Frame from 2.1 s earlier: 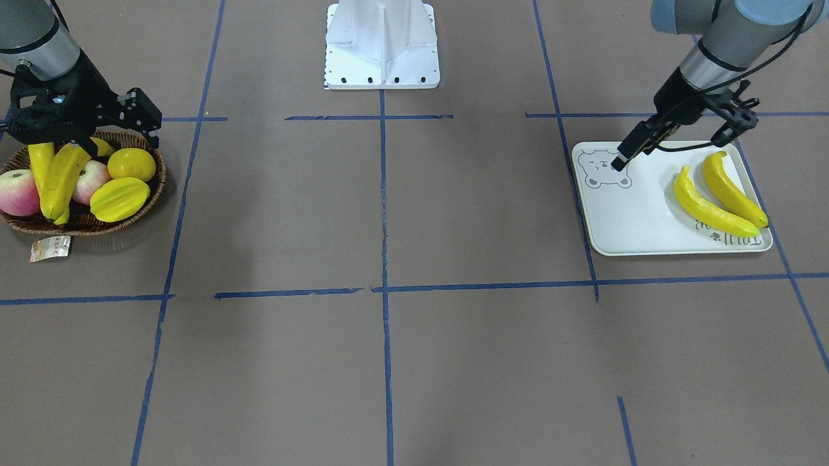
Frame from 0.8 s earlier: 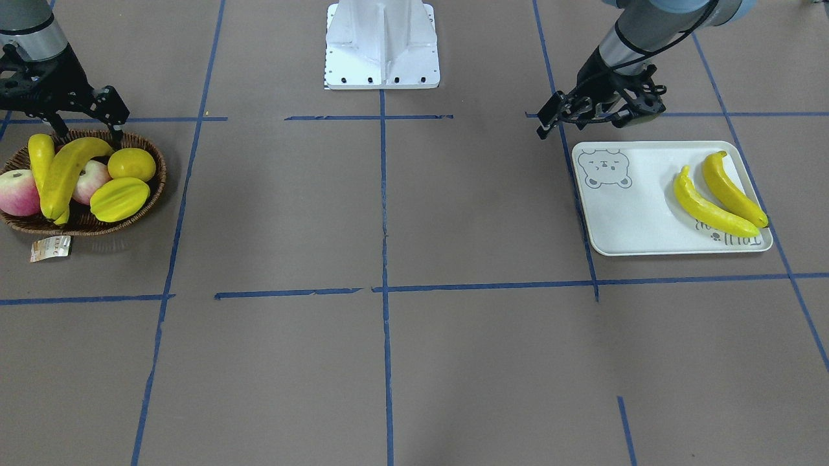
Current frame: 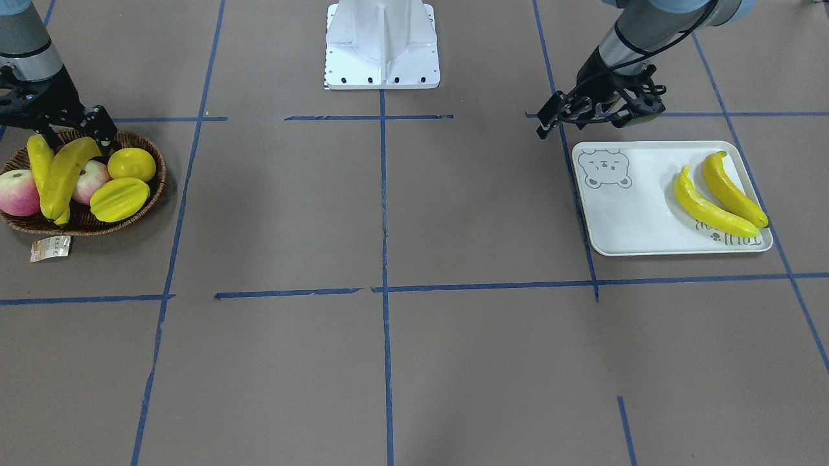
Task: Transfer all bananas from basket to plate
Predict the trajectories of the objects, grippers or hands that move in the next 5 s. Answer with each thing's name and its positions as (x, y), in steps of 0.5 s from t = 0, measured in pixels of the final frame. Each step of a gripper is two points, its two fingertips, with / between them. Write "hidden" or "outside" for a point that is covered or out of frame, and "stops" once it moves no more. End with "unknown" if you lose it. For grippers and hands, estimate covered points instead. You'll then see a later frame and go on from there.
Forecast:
curved yellow banana: (66, 172) (70, 172) (73, 172) (83, 168) (100, 159) (116, 150) (204, 152) (278, 141) (336, 120) (367, 106) (372, 103)
robot's left gripper: (576, 128)/(541, 136) (577, 128)/(541, 136) (577, 128)/(541, 137) (573, 128)/(538, 136) (547, 130)/(510, 133) (505, 126)/(466, 125) (487, 121)/(447, 119) (460, 117)/(420, 114) (442, 116)/(402, 111) (425, 116)/(386, 112) (413, 121)/(375, 118)
robot's right gripper: (107, 152)/(59, 146) (107, 157)/(71, 152) (101, 159)/(81, 156) (107, 145)/(87, 143) (108, 116)/(91, 117) (152, 127)/(136, 132) (220, 130)/(205, 138) (301, 111)/(286, 120) (347, 94)/(332, 104) (377, 80)/(363, 91) (390, 71)/(375, 83)

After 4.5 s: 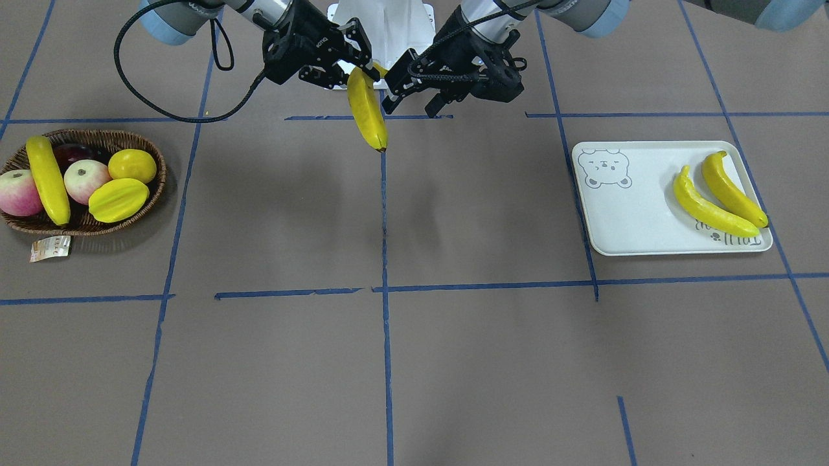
curved yellow banana: (367, 106) (372, 103) (377, 100) (382, 97) (383, 96) (384, 96) (388, 98) (415, 114) (448, 131) (504, 152) (547, 155)
robot's left gripper: (426, 116)/(387, 112) (414, 120)/(375, 118) (407, 121)/(372, 120) (401, 120)/(369, 119) (397, 120)/(370, 119) (391, 121)/(373, 120) (392, 122)/(376, 121) (404, 127)/(389, 127) (458, 162)/(444, 165) (522, 180)/(509, 187) (589, 168)/(576, 179)
robot's right gripper: (376, 80)/(362, 91) (390, 72)/(375, 83) (391, 71)/(377, 82) (392, 70)/(377, 81) (392, 69)/(378, 81) (395, 68)/(380, 80) (397, 65)/(380, 79) (400, 57)/(365, 84) (387, 56)/(349, 78) (356, 64)/(313, 80) (322, 93)/(276, 101)

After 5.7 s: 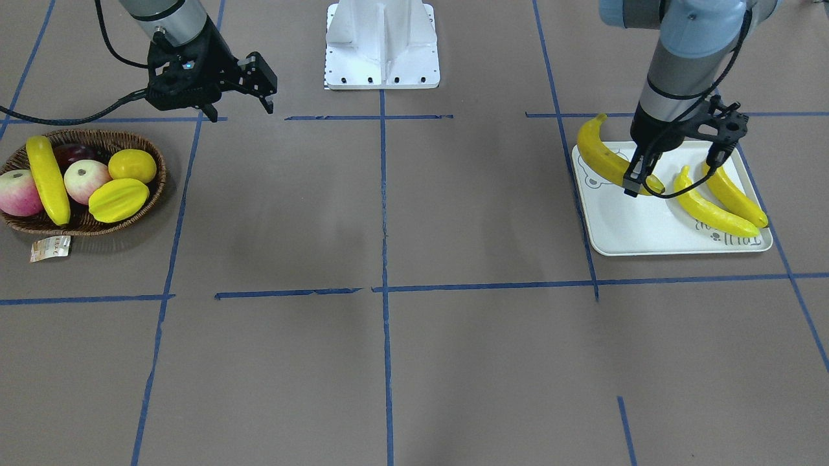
curved yellow banana: (611, 160) (653, 191) (682, 215) (684, 223) stops
robot's left gripper: (647, 190)/(640, 203) (700, 220)/(697, 233) (714, 232)/(713, 245) (721, 230)/(721, 244) (702, 199)/(698, 229) (669, 179)/(662, 202) (588, 174)/(570, 188) (521, 152)/(493, 162) (502, 148)/(468, 159) (496, 141)/(459, 150) (493, 139)/(456, 147)
robot's right gripper: (255, 114)/(204, 122) (212, 120)/(160, 130) (211, 116)/(159, 127) (211, 112)/(159, 124) (204, 115)/(150, 126) (161, 124)/(106, 136) (92, 132)/(33, 146) (45, 125)/outside (29, 125)/outside (43, 143)/outside (62, 146)/(10, 164)

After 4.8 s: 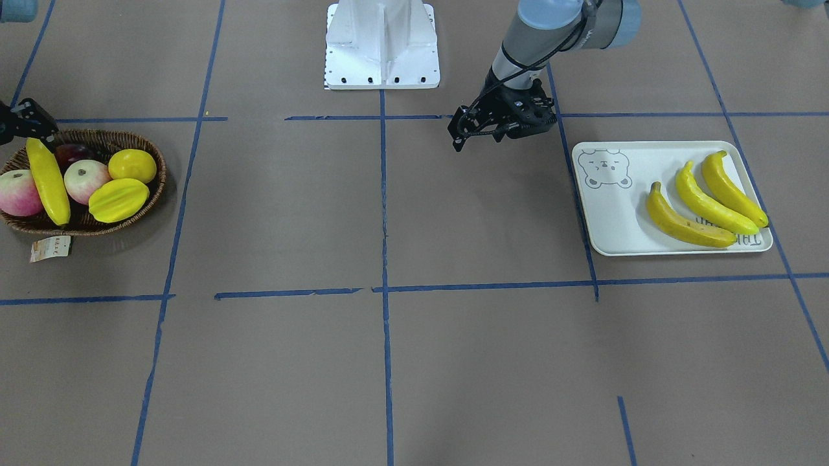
bright yellow banana: (48, 179) (48, 179) (48, 179) (50, 181) (49, 178) (47, 172) (96, 171) (149, 168) (211, 158) (283, 143) (332, 129)
robot's left gripper: (494, 140)/(457, 148) (492, 138)/(455, 146) (492, 137)/(455, 144) (493, 137)/(456, 144) (492, 134)/(454, 141) (489, 132)/(452, 138) (485, 129)/(447, 135) (472, 125)/(433, 128) (454, 116)/(413, 116) (428, 111)/(387, 101) (412, 120)/(371, 111)
robot's right gripper: (51, 149)/outside (63, 143)/(13, 160) (61, 146)/(22, 159) (57, 151)/(33, 159) (57, 151)/(35, 158) (56, 141)/(33, 150) (92, 142)/(69, 150) (174, 133)/(155, 142) (253, 122)/(236, 132) (309, 114)/(294, 125) (357, 95)/(344, 107)

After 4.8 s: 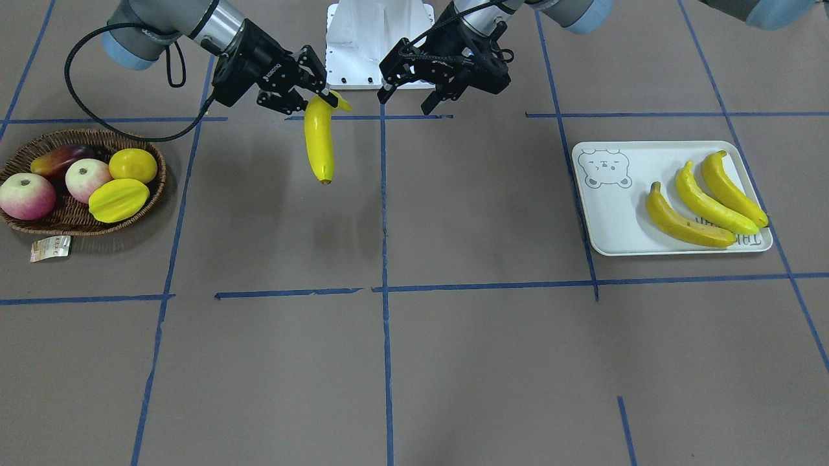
bright yellow banana: (320, 136) (345, 123) (370, 109) (376, 107) (376, 109) (376, 110) (376, 110) (376, 110) (381, 110) (399, 111) (443, 116)
robot's left gripper: (421, 113)/(381, 102) (402, 130)/(361, 122) (399, 137)/(358, 132) (395, 140)/(359, 139) (389, 139)/(358, 138) (383, 137)/(359, 137) (380, 138)/(361, 138) (382, 140)/(365, 140) (384, 140)/(367, 140) (397, 146)/(380, 147) (433, 165)/(417, 169)
robot's right gripper: (335, 106)/(321, 118) (373, 85)/(360, 98) (386, 76)/(372, 89) (391, 74)/(378, 88) (391, 76)/(377, 90) (390, 78)/(376, 91) (390, 79)/(376, 92) (392, 76)/(377, 91) (394, 67)/(364, 97) (388, 77)/(356, 104) (366, 81)/(331, 103)

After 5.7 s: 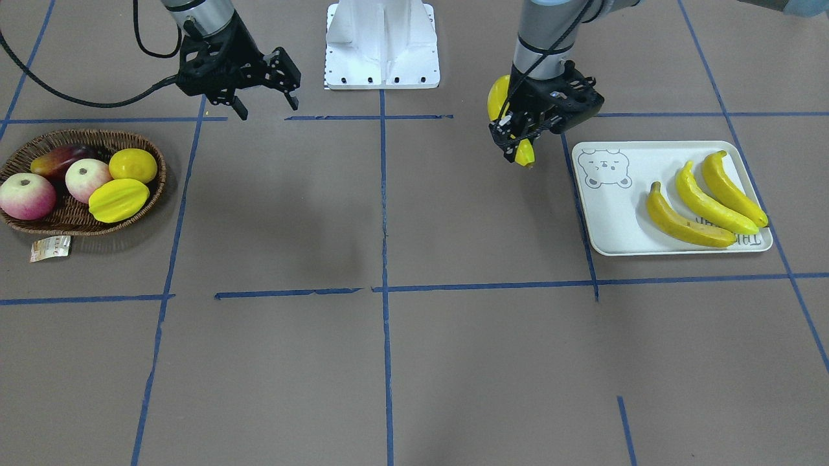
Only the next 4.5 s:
bright yellow banana: (508, 122) (561, 133) (589, 139) (605, 150) (622, 169) (637, 187) (640, 201) (644, 215) stops
robot's left gripper: (522, 151)/(506, 160) (589, 160)/(576, 172) (619, 165)/(607, 178) (623, 174)/(612, 186) (649, 192)/(638, 204) (666, 214)/(657, 227) (679, 232)/(672, 246) (711, 231)/(691, 257) (785, 219)/(747, 239) outside/(812, 200)
robot's right gripper: (297, 107)/(251, 116) (238, 126)/(187, 135) (139, 139)/(82, 153) (51, 146)/outside (22, 145)/outside (20, 144)/outside (20, 143)/outside (20, 143)/outside (5, 143)/outside outside

